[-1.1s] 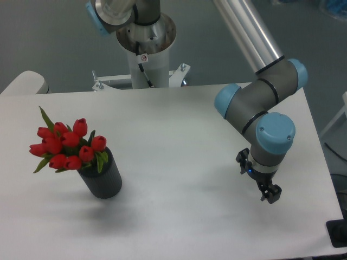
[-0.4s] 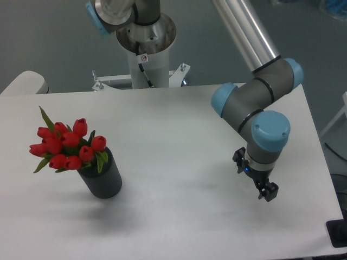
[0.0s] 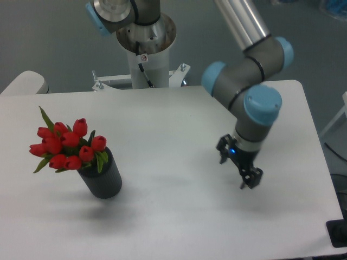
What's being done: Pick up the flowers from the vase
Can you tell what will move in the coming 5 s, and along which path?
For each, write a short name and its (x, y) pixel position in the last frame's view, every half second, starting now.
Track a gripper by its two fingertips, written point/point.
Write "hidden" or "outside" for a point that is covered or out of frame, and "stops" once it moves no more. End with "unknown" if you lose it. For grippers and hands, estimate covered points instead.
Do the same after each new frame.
red tulip bouquet: (72, 150) (72, 150) (72, 150) (72, 150) (72, 150) (72, 150) (71, 148) (71, 143) (79, 134) (92, 128) (110, 125)
gripper: (246, 187)/(226, 164) (206, 173)/(187, 150) (153, 157)/(136, 132) (111, 152)/(93, 123) (96, 166)/(80, 136) (82, 172)/(69, 141) (70, 161)/(67, 153) (67, 153)/(65, 148) (71, 145)/(69, 140) (77, 140)/(74, 134) (89, 136)/(85, 129)

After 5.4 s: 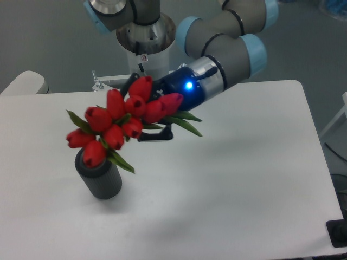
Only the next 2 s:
red tulip bouquet: (126, 122) (175, 142) (196, 164) (220, 178) (245, 192)
gripper: (108, 135)/(104, 128) (155, 158)/(150, 153) (187, 175)/(185, 174) (221, 180)/(220, 179) (243, 193)/(242, 192)

